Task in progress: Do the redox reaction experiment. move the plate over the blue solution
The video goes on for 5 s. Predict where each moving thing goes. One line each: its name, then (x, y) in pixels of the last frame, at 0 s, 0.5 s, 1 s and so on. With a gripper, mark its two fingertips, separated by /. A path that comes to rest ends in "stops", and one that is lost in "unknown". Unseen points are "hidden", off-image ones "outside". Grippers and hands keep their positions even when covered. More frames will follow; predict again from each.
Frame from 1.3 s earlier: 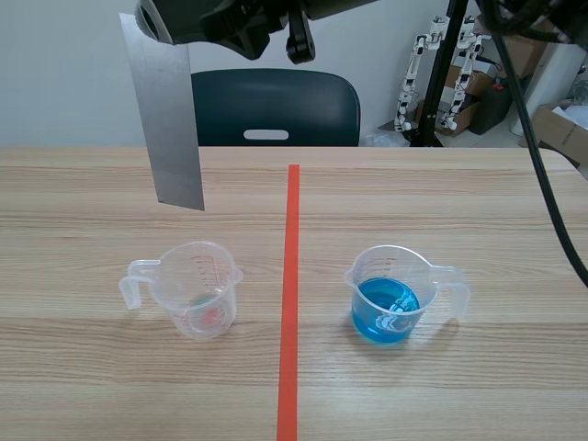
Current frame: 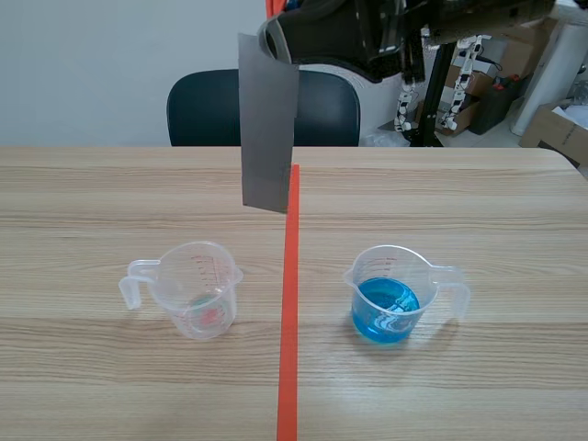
metal plate with red handle: (267, 119) (340, 145) (409, 166) (451, 161) (452, 155) (453, 150) (456, 147) stops
robot's left gripper: outside outside outside outside (38, 227)/(53, 328) (70, 194)/(103, 283) (132, 184)/(172, 271) (178, 204)/(196, 241) (216, 228)/(216, 228) (229, 210)/(229, 210) (255, 210)/(255, 210)
robot's right gripper: (272, 35)/(273, 34) (369, 72)/(369, 70) (433, 93)/(433, 92) (481, 79)/(481, 78) (489, 71)/(489, 70) (488, 67)/(488, 65) (495, 60)/(495, 58) stops

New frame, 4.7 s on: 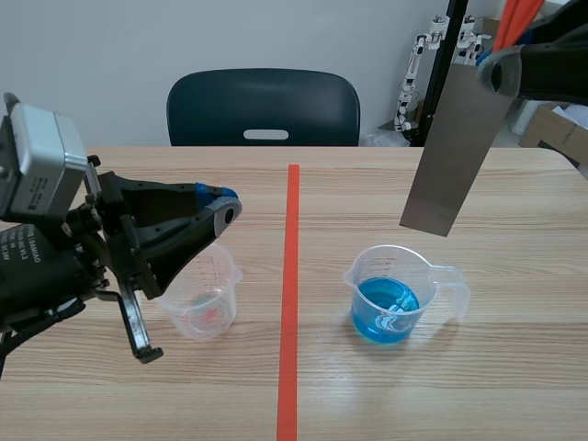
robot's left gripper: (229, 197)/(229, 197) (274, 225)/(274, 225) (301, 230)/(301, 230) (310, 235)/(310, 235) (340, 222)/(340, 222) stops

